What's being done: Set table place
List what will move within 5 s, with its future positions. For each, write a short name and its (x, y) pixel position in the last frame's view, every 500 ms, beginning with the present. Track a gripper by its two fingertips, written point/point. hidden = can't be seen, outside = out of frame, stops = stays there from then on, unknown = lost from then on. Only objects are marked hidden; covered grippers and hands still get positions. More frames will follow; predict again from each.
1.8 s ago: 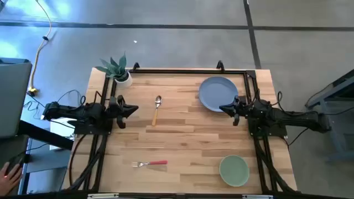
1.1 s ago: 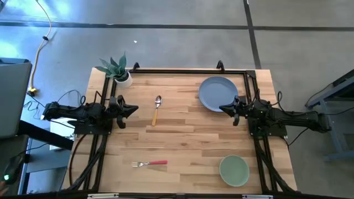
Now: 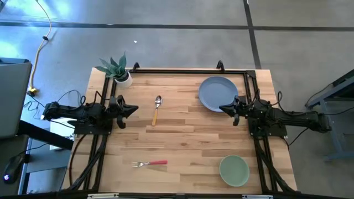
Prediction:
blue plate: (218, 94) (218, 94) (218, 94) (218, 94) (218, 94) (218, 94) (218, 94) (218, 94) (217, 95) (209, 94) (200, 92)
robot's right gripper: (219, 107)/(219, 107) (219, 107)/(219, 107) (219, 107)/(219, 107) (222, 96)/(222, 96) (237, 92)/(237, 92) (236, 97)/(240, 96) (233, 97)/(239, 97) (232, 97)/(238, 97) (233, 98)/(234, 98) (228, 91)/(228, 91) (218, 85)/(218, 85)

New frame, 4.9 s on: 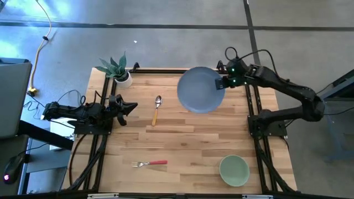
blue plate: (201, 90) (195, 101) (189, 112) (184, 123) (182, 124) (184, 124) (187, 124) stops
robot's right gripper: (220, 83)/(220, 83) (211, 109)/(211, 109) (201, 117)/(201, 117) (198, 110)/(198, 110) (197, 113)/(197, 113) (202, 115)/(202, 115) (202, 116)/(204, 115) (200, 113)/(204, 111) (209, 113)/(213, 110) (228, 136)/(231, 131) (235, 151)/(239, 146)

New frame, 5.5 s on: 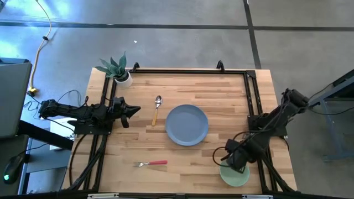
green bowl: (234, 171) (234, 171) (231, 170) (223, 154) (210, 137) (195, 126) (186, 121) (186, 126) stops
robot's left gripper: (141, 108)/(141, 108) (141, 108)/(141, 108) (141, 108)/(141, 108) (141, 108)/(141, 108) (141, 108)/(141, 108) (141, 108)/(141, 108) (141, 108)/(141, 108) (141, 108)/(141, 108) (138, 106)/(138, 106) (146, 113)/(146, 113) (154, 146)/(153, 148)
robot's right gripper: (239, 158)/(241, 152) (236, 159)/(239, 153) (234, 158)/(236, 155) (229, 151)/(229, 151) (222, 106)/(222, 106) (197, 100)/(197, 100) (191, 113)/(191, 113) (190, 116)/(190, 116) (189, 117)/(189, 114) (192, 104)/(193, 101) (209, 95)/(211, 92)

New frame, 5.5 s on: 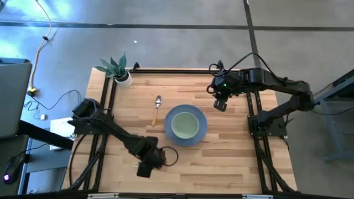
fork with pink handle: (150, 163) (150, 163) (150, 163) (150, 163) (150, 163) (150, 163) (150, 163) (152, 157) (154, 147) (156, 137) (157, 135)
robot's left gripper: (153, 157)/(151, 164) (146, 164)/(145, 172) (145, 163)/(145, 170) (145, 163)/(146, 167) (146, 164)/(146, 164) (146, 164)/(146, 164) (146, 162)/(146, 166) (148, 161)/(148, 162) (150, 156)/(150, 156) (153, 141)/(153, 141) (153, 133)/(153, 133)
robot's right gripper: (214, 95)/(215, 91) (214, 95)/(216, 92) (214, 95)/(215, 92) (214, 95)/(215, 92) (214, 95)/(215, 92) (214, 95)/(215, 92) (214, 95)/(215, 91) (214, 95)/(215, 91) (212, 95)/(214, 92) (202, 107)/(203, 103) (192, 121)/(191, 118)

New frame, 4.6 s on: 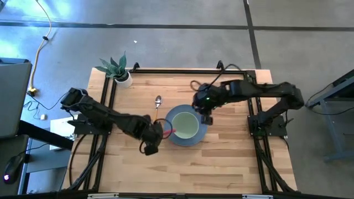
robot's right gripper: (196, 110)/(197, 106) (191, 121)/(190, 118) (180, 122)/(179, 120) (177, 125)/(176, 124) (175, 134)/(174, 134) (173, 126)/(173, 126) (175, 132)/(174, 131) (176, 140)/(176, 139) (174, 135)/(174, 135) stops

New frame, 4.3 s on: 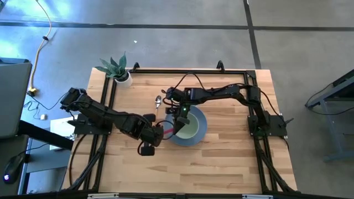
fork with pink handle: (158, 135) (158, 135) (158, 135) (159, 135) (165, 128) (189, 99) (199, 107) (208, 114) (216, 121) stops
robot's left gripper: (157, 136)/(157, 136) (158, 136)/(158, 136) (158, 136)/(158, 136) (161, 132)/(161, 136) (148, 111)/(150, 118) (151, 110)/(153, 115) (153, 106)/(156, 111) stops
robot's right gripper: (173, 135)/(173, 135) (173, 134)/(173, 134) (173, 133)/(173, 133) (173, 133)/(173, 133) (172, 125)/(172, 125) (204, 95)/(204, 95) (234, 96)/(234, 96) (223, 119)/(223, 119) (216, 127)/(216, 127) (215, 129)/(215, 129) (214, 130)/(214, 130)

